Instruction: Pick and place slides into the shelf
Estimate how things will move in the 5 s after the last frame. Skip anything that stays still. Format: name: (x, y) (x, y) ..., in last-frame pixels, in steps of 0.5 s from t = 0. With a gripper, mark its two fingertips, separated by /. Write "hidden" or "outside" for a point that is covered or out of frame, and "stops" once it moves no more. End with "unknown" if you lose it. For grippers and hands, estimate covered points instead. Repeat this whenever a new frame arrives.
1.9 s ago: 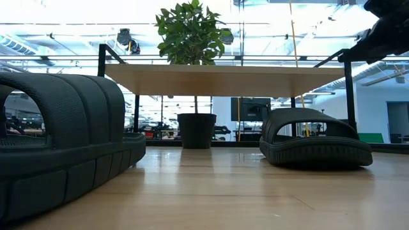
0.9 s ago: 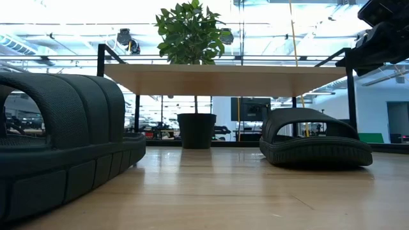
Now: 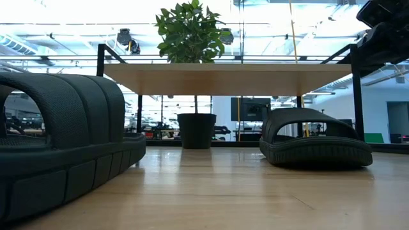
robot's left gripper: outside outside outside (155, 1)/(162, 3) stops
robot's right gripper: (338, 68)/(338, 68) (331, 73)/(331, 73) (323, 57)/(323, 57) (322, 38)/(322, 38) (390, 27)/(390, 27) outside (408, 80)/(408, 80) (352, 124)/(352, 124) (339, 125)/(339, 125) (399, 113)/(399, 113) (369, 143)/(369, 143)

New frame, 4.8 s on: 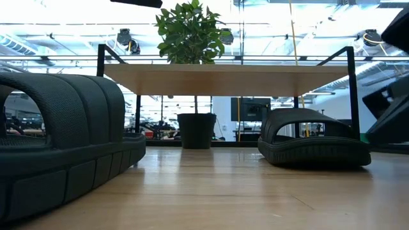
black slide sandal: (314, 138) (309, 138) (302, 138) stops
robot's left gripper: (157, 2)/(164, 4) (159, 1)/(165, 3) (159, 1)/(165, 3) (159, 1)/(165, 3) outside outside outside outside outside (36, 18)/outside (4, 52)/outside
robot's right gripper: (376, 132)/(376, 132) (347, 146)/(347, 146) (345, 158)/(345, 158) (390, 84)/(390, 84) outside (342, 2)/(342, 2) outside outside outside outside outside

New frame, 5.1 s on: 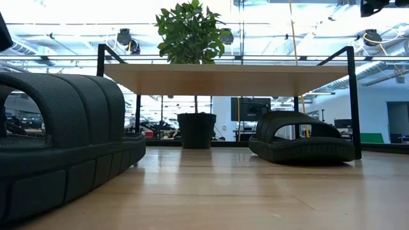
black slide sandal: (63, 144) (63, 144) (63, 144) (63, 144) (63, 144) (61, 143) (61, 143) (61, 143) (61, 144) (68, 128) (74, 111)
robot's left gripper: (1, 53)/outside outside (7, 45)/outside outside outside outside (25, 51)/outside (18, 67)/outside (48, 98)/outside (67, 122)/(10, 162) (84, 139)/(78, 144)

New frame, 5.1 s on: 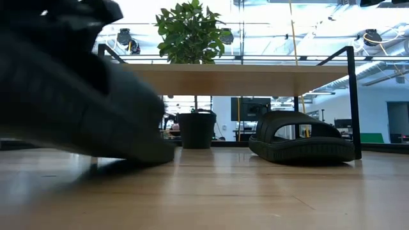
black slide sandal: (75, 107) (120, 116) (164, 125) (201, 133) (209, 137) (215, 140) stops
robot's left gripper: (96, 128)/(92, 132) (183, 112)/(183, 112) (208, 115)/(208, 116) (212, 140)/(215, 145) (216, 130)/(227, 145) (211, 72)/(218, 67) (219, 58)/(218, 57) (233, 121)/(233, 121) (225, 150)/(225, 150) (224, 171)/(224, 171) (225, 167)/(225, 167)

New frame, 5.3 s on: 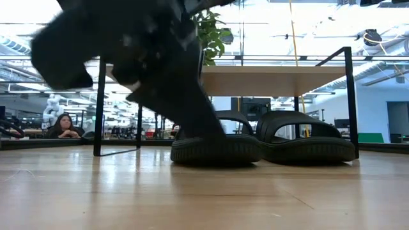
robot's left gripper: (229, 141)/(229, 141) (222, 145)/(222, 145) (216, 99)/(216, 99) outside outside outside outside (101, 3)/(101, 3) (101, 12)/(101, 12) (99, 7)/(99, 7) (99, 7)/(99, 7)
robot's right gripper: outside outside outside outside outside outside outside (333, 15)/(333, 15) outside outside outside

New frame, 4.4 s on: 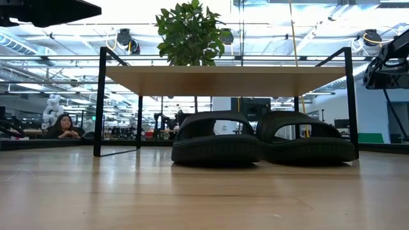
robot's left gripper: (99, 8)/(99, 8) (99, 7)/(99, 7) (98, 11)/(98, 11) (98, 18)/(98, 18) stops

